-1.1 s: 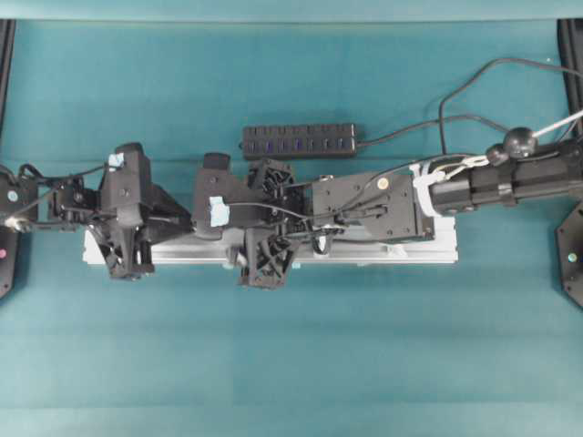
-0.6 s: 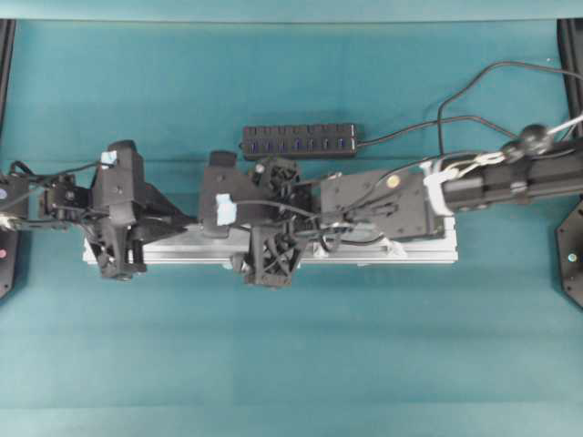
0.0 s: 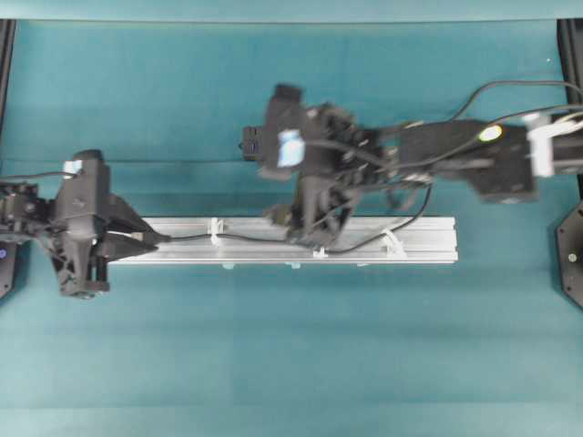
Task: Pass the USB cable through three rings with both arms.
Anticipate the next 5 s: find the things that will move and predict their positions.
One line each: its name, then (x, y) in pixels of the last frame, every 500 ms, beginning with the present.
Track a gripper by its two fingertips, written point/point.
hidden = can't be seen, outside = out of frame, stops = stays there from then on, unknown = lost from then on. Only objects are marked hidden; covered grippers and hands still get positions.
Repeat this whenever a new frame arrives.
black USB cable: (357, 244) (348, 244) (339, 245) stops
robot's left gripper: (155, 235)/(155, 249) (145, 232)/(145, 245) (150, 229)/(150, 242) stops
robot's right gripper: (264, 215)/(275, 157) (298, 201)/(309, 144) (323, 195)/(333, 133) (344, 199)/(352, 133) (346, 214)/(351, 147) (346, 214)/(352, 148) (348, 216)/(354, 150) stops

